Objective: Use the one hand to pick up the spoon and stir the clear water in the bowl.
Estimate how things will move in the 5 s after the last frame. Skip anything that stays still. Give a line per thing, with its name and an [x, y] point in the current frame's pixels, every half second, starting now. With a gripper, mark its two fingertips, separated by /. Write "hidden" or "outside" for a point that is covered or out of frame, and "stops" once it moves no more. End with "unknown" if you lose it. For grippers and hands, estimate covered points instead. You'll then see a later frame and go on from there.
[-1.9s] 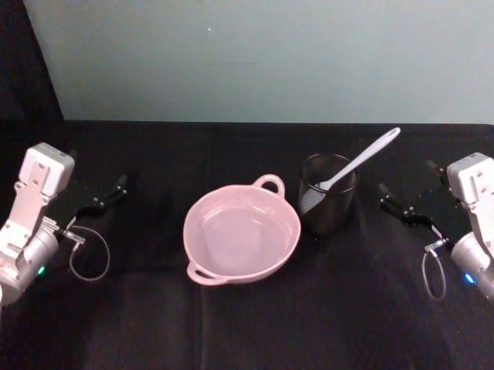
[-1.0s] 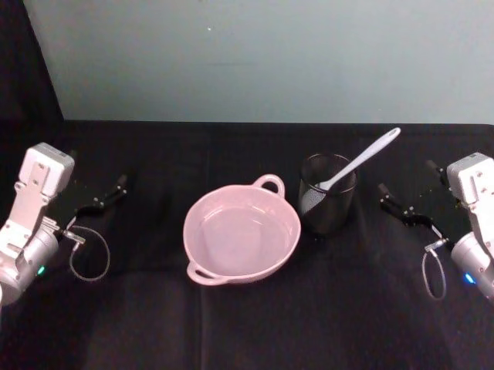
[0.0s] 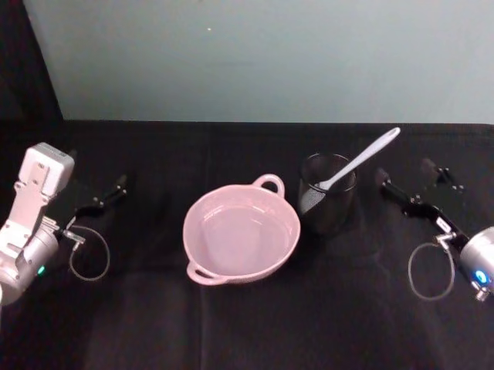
light gray spatula spoon: [349, 169] [349, 169] [349, 169] [349, 169] [349, 169] [349, 169] [349, 169] [348, 166] [346, 148] [347, 115] [322, 93]
robot's right gripper: [378, 175]/[422, 164] [370, 150]/[407, 159] [358, 147]/[395, 156] [351, 145]/[388, 155] [348, 145]/[385, 155] [352, 145]/[381, 153] [362, 148]/[373, 151] [365, 149]/[370, 151] [357, 125]/[364, 124] [358, 95]/[365, 92] [331, 67]/[338, 62]

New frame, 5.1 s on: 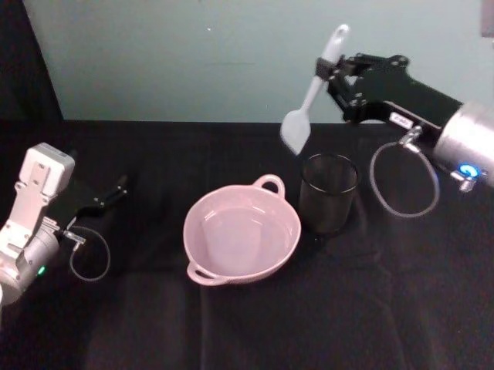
light gray spatula spoon: [313, 90] [251, 149] [242, 180] [238, 202] [223, 203] [232, 180] [254, 180] [240, 183] [226, 186] [242, 187] [254, 194]
robot's right gripper: [315, 68]/[322, 63] [249, 130]/[254, 124] [239, 163]/[244, 157] [235, 189]/[239, 183] [217, 186]/[221, 180] [225, 158]/[230, 152] [246, 173]/[251, 167] [235, 194]/[239, 189] [223, 167]/[228, 162] [242, 153]/[247, 148] [249, 176]/[254, 170]

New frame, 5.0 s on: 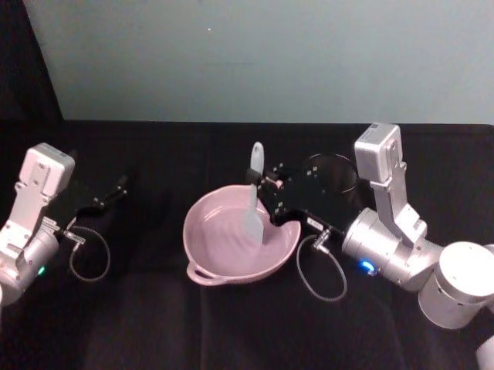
light gray spatula spoon: [254, 194] [231, 212] [220, 200] [242, 185] [250, 195] [232, 210] [222, 199] [231, 179] [253, 179] [241, 210] [220, 210]
robot's right gripper: [249, 176]/[254, 170] [224, 196]/[229, 191] [210, 178]/[216, 173] [233, 157]/[239, 153] [249, 173]/[254, 168] [227, 192]/[232, 186] [207, 179]/[213, 174] [222, 155]/[228, 151] [247, 156]/[253, 151] [231, 192]/[237, 187] [210, 179]/[216, 175]

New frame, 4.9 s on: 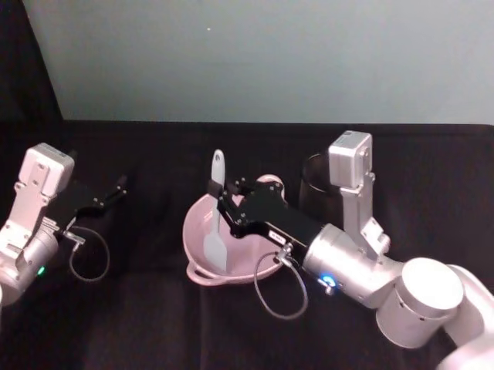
light gray spatula spoon: [215, 212] [240, 202] [264, 192] [262, 185] [252, 179] [245, 175] [248, 179] [250, 178] [258, 155] [297, 127] [347, 112]
robot's right gripper: [210, 186]/[216, 181] [228, 156]/[234, 153] [265, 158]/[271, 154] [241, 183]/[246, 178] [227, 158]/[233, 154] [242, 150]/[248, 146] [242, 158]/[248, 154] [246, 158]/[251, 154] [256, 130]/[262, 126] [300, 96]/[306, 94] [365, 77]/[371, 77]

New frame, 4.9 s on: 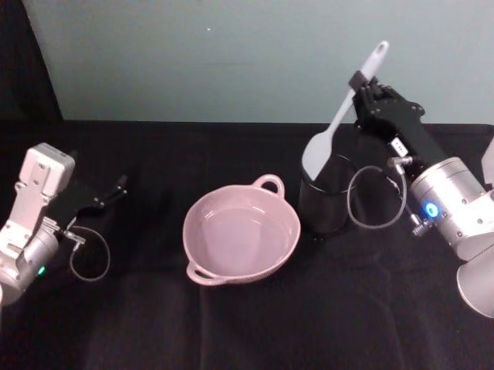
light gray spatula spoon: [343, 112] [367, 113] [363, 129] [358, 142] [354, 155] [351, 165] [350, 171] stops
robot's right gripper: [356, 78]/[362, 78] [381, 80]/[387, 81] [375, 99]/[381, 100] [369, 118]/[375, 119] [368, 125]/[373, 127] [365, 136]/[371, 138] [365, 141]/[370, 142] [359, 137]/[374, 142] [349, 135]/[381, 145] [359, 145]/[401, 153] [389, 157]/[436, 158]

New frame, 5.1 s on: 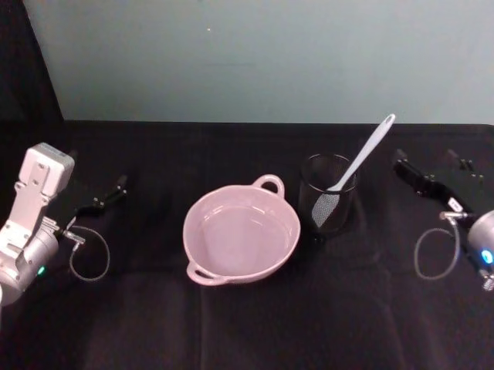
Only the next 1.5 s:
robot's right gripper: [397, 156]/[446, 154] [423, 157]/[473, 149] [421, 168]/[469, 161] [421, 167]/[470, 160]

